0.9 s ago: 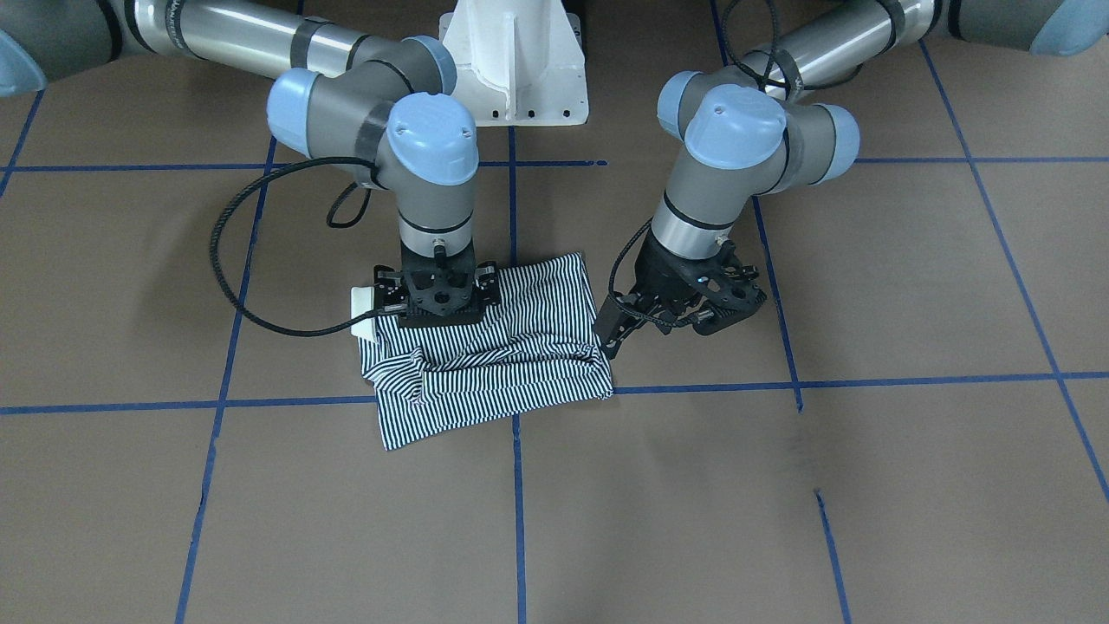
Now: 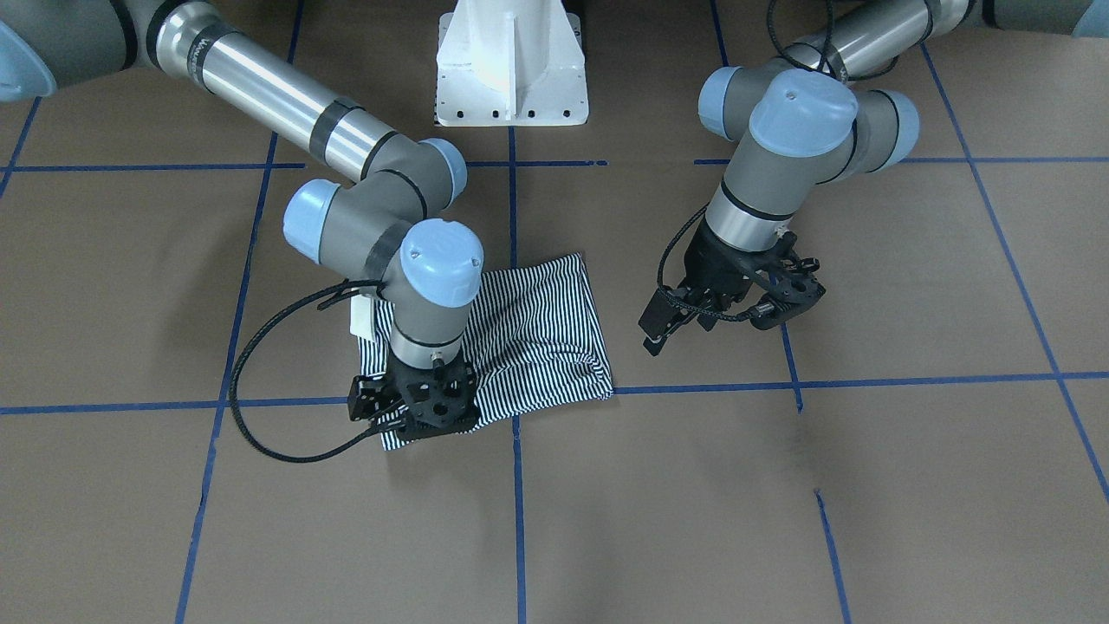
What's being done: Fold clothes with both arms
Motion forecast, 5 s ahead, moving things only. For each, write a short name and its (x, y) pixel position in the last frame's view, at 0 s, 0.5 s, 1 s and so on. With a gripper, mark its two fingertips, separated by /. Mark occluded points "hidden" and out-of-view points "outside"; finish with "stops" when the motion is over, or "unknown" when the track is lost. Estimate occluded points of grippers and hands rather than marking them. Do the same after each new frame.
robot's left gripper: (701, 329)/(651, 351) (699, 322)/(649, 343) (747, 327)/(693, 348) (973, 316)/(901, 328) outside outside outside stops
robot's right gripper: (448, 409)/(384, 419) (368, 486)/(294, 504) (268, 507)/(179, 532) outside outside outside outside outside outside stops

